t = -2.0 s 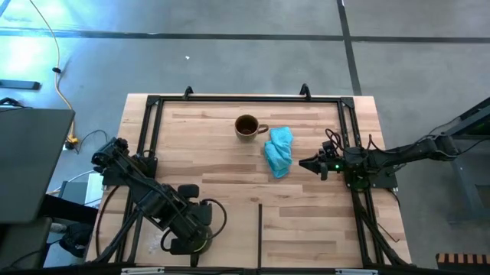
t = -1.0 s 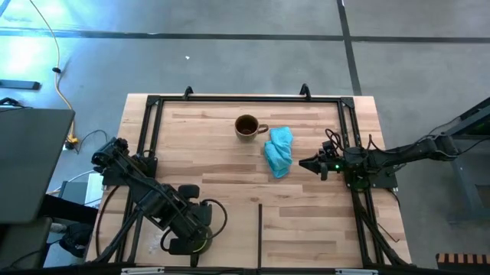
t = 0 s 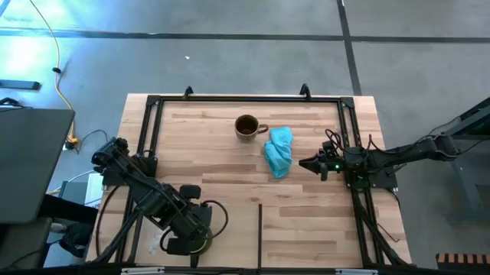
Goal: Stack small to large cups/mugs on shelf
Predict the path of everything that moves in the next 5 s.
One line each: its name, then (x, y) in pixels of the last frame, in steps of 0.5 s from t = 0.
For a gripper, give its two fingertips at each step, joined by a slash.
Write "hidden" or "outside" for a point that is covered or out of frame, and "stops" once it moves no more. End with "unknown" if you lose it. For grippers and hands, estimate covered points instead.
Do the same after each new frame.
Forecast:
robot's left gripper: (195, 223)/(194, 229) (195, 222)/(194, 229) (197, 221)/(195, 227) (196, 214)/(193, 225) (198, 211)/(193, 227) (197, 217)/(195, 223) (199, 217)/(198, 225) (200, 215)/(201, 222) stops

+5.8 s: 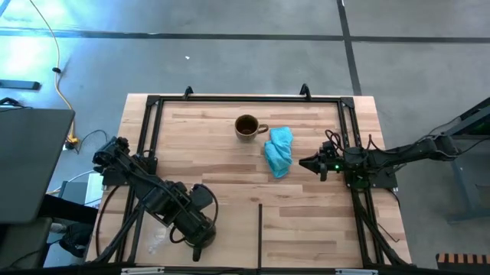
robot's left gripper: (197, 214)/(201, 220) (196, 213)/(201, 220) (194, 209)/(202, 222) (191, 212)/(197, 228) (196, 212)/(200, 229) (211, 198)/(207, 217) (219, 156)/(210, 173) (229, 145)/(223, 164) (208, 116)/(209, 135) (180, 108)/(177, 130) (166, 113)/(163, 134)
robot's right gripper: (299, 163)/(299, 161) (299, 163)/(299, 161) (299, 163)/(299, 161) (299, 163)/(299, 161) (299, 163)/(299, 161) (299, 165)/(299, 163) (303, 147)/(303, 145) (306, 135)/(307, 131) (290, 125)/(291, 121) (277, 116)/(278, 112) (278, 114)/(279, 110)

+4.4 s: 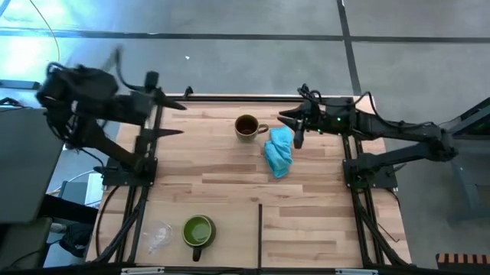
robot's left gripper: (188, 110)/(186, 132) (169, 112)/(165, 133) (164, 115)/(163, 135) (176, 125)/(175, 143) (178, 127)/(178, 144) (166, 125)/(165, 141) (175, 129)/(174, 144) stops
robot's right gripper: (277, 118)/(278, 114) (278, 114)/(279, 110) (277, 113)/(279, 109) (269, 116)/(270, 113) (260, 121)/(260, 118) (259, 122)/(260, 119) (254, 118)/(255, 115) (252, 117)/(254, 114) (251, 117)/(252, 114) (245, 115)/(247, 112) (247, 118)/(248, 115)

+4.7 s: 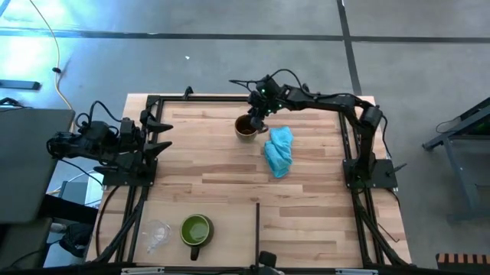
brown mug: (249, 128) (249, 128) (250, 131) (250, 135) (251, 140) stops
robot's right gripper: (247, 116)/(248, 114) (248, 120)/(249, 118) (251, 122)/(251, 121) (254, 125)/(254, 124) (251, 130)/(251, 130) (250, 130)/(250, 130) (250, 130)/(251, 129) (248, 129)/(250, 125) (247, 124)/(246, 119) (244, 127)/(243, 123) (243, 130)/(242, 125)

